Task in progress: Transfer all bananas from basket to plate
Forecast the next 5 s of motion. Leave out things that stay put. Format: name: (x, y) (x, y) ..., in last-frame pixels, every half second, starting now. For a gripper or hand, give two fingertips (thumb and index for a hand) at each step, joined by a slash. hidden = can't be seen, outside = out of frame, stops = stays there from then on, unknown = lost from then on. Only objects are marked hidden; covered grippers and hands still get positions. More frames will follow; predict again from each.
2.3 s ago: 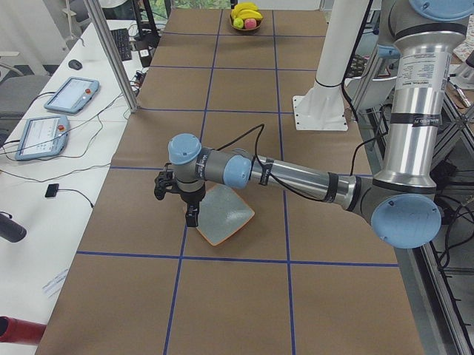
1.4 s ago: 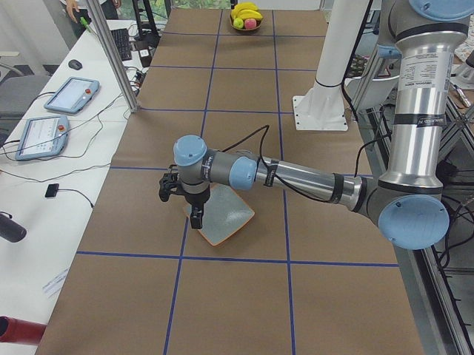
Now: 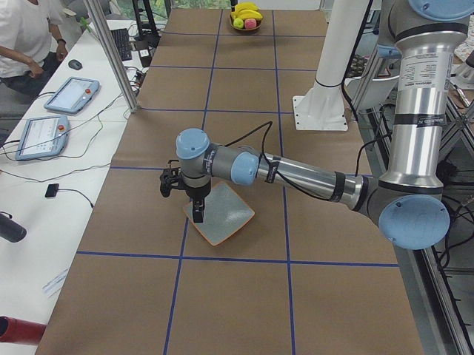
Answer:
hand on the left: (41, 70)/(39, 76) (45, 72)/(46, 77) (48, 75)/(51, 78) (47, 79)/(49, 83) (46, 82)/(49, 85) (47, 81)/(50, 84) (57, 75)/(61, 78) (66, 69)/(71, 71) (74, 63)/(82, 65) stops
hand on the right: (59, 54)/(61, 60) (52, 64)/(56, 68) (49, 69)/(53, 73) (54, 67)/(57, 69) (56, 65)/(60, 67) (58, 64)/(62, 66) (61, 63)/(66, 65) (65, 62)/(71, 63) (68, 61)/(75, 62) (70, 60)/(77, 61) (72, 59)/(79, 60)
robot's left gripper: (200, 221)/(202, 198) (200, 220)/(202, 198) (199, 218)/(202, 195) (200, 213)/(203, 190) (202, 212)/(205, 190) stops
robot's right gripper: (234, 12)/(233, 6) (234, 12)/(233, 7) (234, 12)/(233, 6) (237, 13)/(235, 7) (239, 8)/(236, 2) (239, 5)/outside (240, 8)/(236, 0) (242, 10)/(238, 3) stops

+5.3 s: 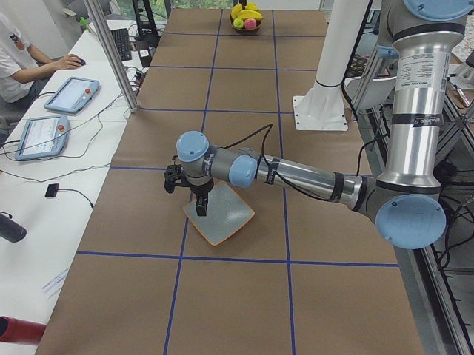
yellow banana: (238, 9) (238, 8) (238, 8) (237, 5) (237, 2) (229, 11) (221, 19) hidden hidden hidden hidden
hand on the right: (73, 58)/(80, 59) (73, 58)/(80, 59) (73, 58)/(80, 59) (95, 44)/(103, 45) (117, 30)/(124, 31) (118, 31)/(126, 33) (118, 33)/(126, 34) (106, 43)/(114, 43) (95, 53)/(103, 52) stops
robot's left gripper: (204, 213)/(207, 190) (204, 213)/(207, 190) (205, 213)/(207, 190) (204, 212)/(207, 189) (201, 205)/(204, 183) (192, 178)/(199, 158) (199, 138)/(203, 120) (208, 111)/(214, 93) (222, 91)/(229, 74) (237, 80)/(245, 65) (240, 76)/(249, 61)
robot's right gripper: (244, 10)/(241, 4) (244, 10)/(241, 5) (242, 10)/(240, 6) (239, 6)/(237, 2) (235, 2)/outside (229, 6)/(228, 3) (219, 20)/(219, 18) (218, 45)/(219, 42) (223, 60)/(225, 58) (226, 65)/(227, 63) (227, 65)/(228, 64)

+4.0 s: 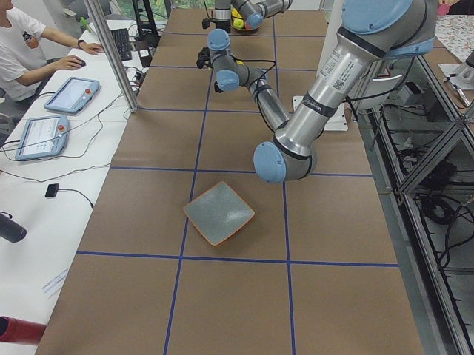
yellow banana: hidden hidden hidden (228, 65) (229, 65) (231, 65) (230, 71) (229, 85) (227, 114) (225, 143) (223, 171)
robot's left gripper: (222, 91)/(229, 75) (236, 81)/(245, 65) (240, 76)/(249, 61) (241, 75)/(249, 60) (243, 74)/(250, 61) (245, 71)/(248, 65) (245, 70)/(247, 64) (239, 90)/(241, 84) (238, 111)/(240, 106) (241, 147)/(243, 143) (235, 177)/(238, 174)
robot's right gripper: (223, 60)/(225, 58) (226, 65)/(227, 63) (227, 65)/(228, 64) (229, 66)/(230, 65) (230, 66)/(230, 65) (232, 65)/(232, 64) (231, 61)/(232, 60) (227, 53)/(229, 52) (224, 53)/(227, 51) (222, 55)/(225, 53) (221, 56)/(225, 53)

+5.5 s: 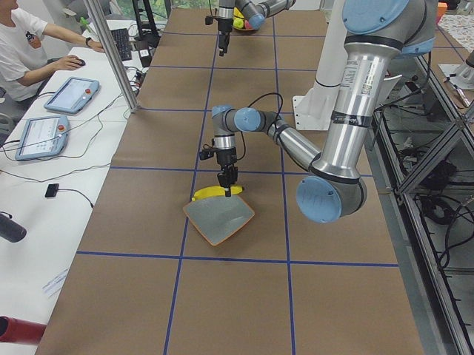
yellow banana: (217, 192) (218, 200) (220, 208) stops
robot's left gripper: (229, 197)/(232, 194) (228, 207)/(232, 204) (219, 198)/(229, 190) (217, 161)/(224, 150) (216, 142)/(222, 128) stops
robot's right gripper: (222, 56)/(225, 54) (222, 56)/(225, 54) (222, 55)/(225, 52) (220, 42)/(225, 40) (228, 21)/(230, 16) (238, 8)/(238, 2) (238, 4)/outside (242, 7)/(241, 3) (244, 8)/(242, 4) (244, 9)/(243, 6) (241, 4)/(240, 2)

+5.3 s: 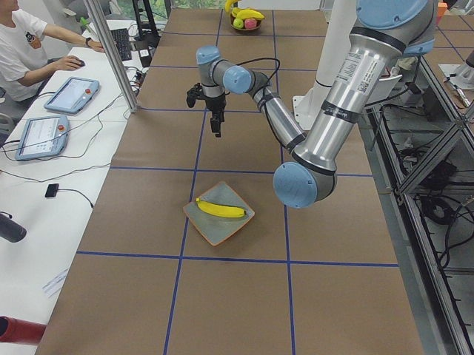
yellow banana: (233, 1) (223, 1) (216, 5) (210, 9) (207, 27) (213, 53) (218, 71) (220, 74) (222, 77) stops
hand on the right: (98, 50)/(106, 51) (98, 50)/(106, 51) (98, 50)/(105, 51) (97, 50)/(105, 51) (98, 54)/(104, 58) (91, 55)/(97, 57) (86, 55)/(93, 56) stops
robot's left gripper: (219, 137)/(222, 123) (219, 134)/(222, 119) (216, 131)/(218, 116) (212, 127)/(212, 111) (212, 119)/(211, 103) (221, 105)/(218, 90) (227, 93)/(222, 78) (225, 88)/(218, 73) (225, 86)/(216, 71) stops
robot's right gripper: outside outside (221, 2)/(222, 1) (213, 6)/(215, 6) (209, 25)/(210, 24) (214, 53)/(216, 52) (223, 69)/(223, 67) (225, 72)/(225, 70) (226, 74)/(226, 72) (230, 75)/(230, 73) (232, 74)/(231, 72)

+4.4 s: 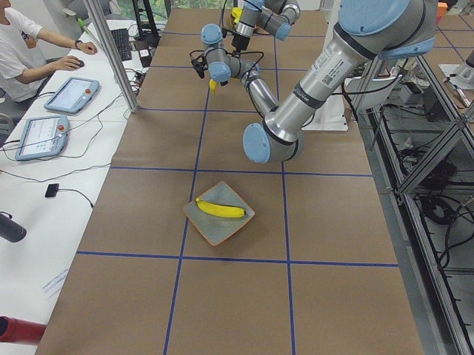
yellow banana: (224, 80) (225, 79) (226, 79) (225, 79) (226, 90) (230, 116) (234, 146) (234, 174) (230, 185) (226, 195) (222, 204)
robot's left gripper: (223, 85)/(214, 71) (222, 85)/(214, 72) (222, 85)/(215, 73) (221, 83)/(217, 76) (221, 90)/(217, 84) (223, 119)/(220, 113) (226, 147)/(225, 142) (226, 175)/(226, 172) (217, 192)/(217, 190) (212, 199)/(212, 197) (207, 194)/(208, 189)
robot's right gripper: (229, 75)/(229, 73) (232, 74)/(231, 72) (232, 73)/(231, 72) (231, 73)/(231, 71) (234, 68)/(232, 64) (234, 67)/(234, 62) (233, 67)/(233, 62) stops

